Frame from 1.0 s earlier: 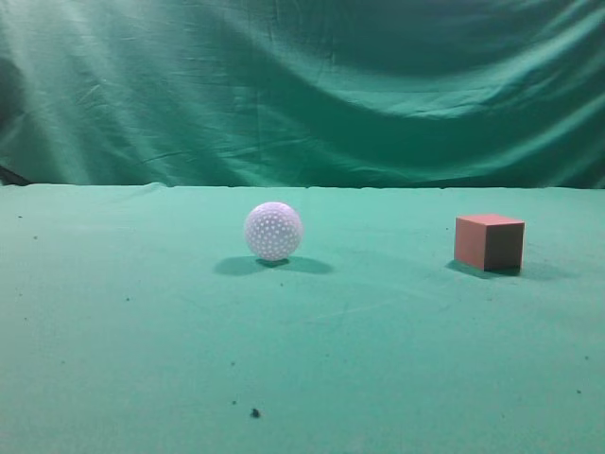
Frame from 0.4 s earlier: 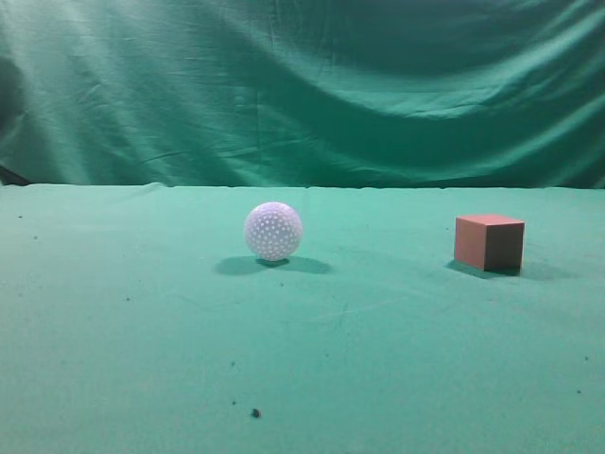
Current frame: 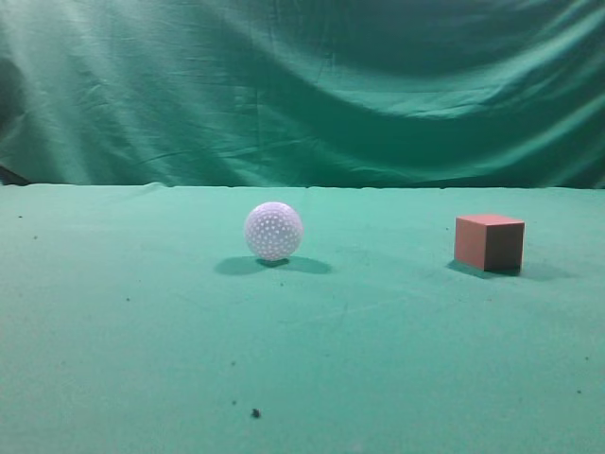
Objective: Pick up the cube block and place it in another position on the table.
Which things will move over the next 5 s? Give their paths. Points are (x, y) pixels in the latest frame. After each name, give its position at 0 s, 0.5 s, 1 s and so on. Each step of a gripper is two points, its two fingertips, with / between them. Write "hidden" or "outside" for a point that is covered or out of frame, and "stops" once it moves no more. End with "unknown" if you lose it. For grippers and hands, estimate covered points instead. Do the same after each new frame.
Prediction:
red cube block: (489, 242) (489, 242) (489, 242) (489, 242) (489, 242) (489, 242) (489, 242) (490, 237) (492, 225) (495, 212) (495, 209)
black robot gripper: outside outside outside outside outside (560, 134)/(594, 136) (489, 203)/(553, 199) (475, 246)/(527, 242) (471, 229)/(530, 227) (467, 212)/(533, 212) (516, 87)/(544, 88)

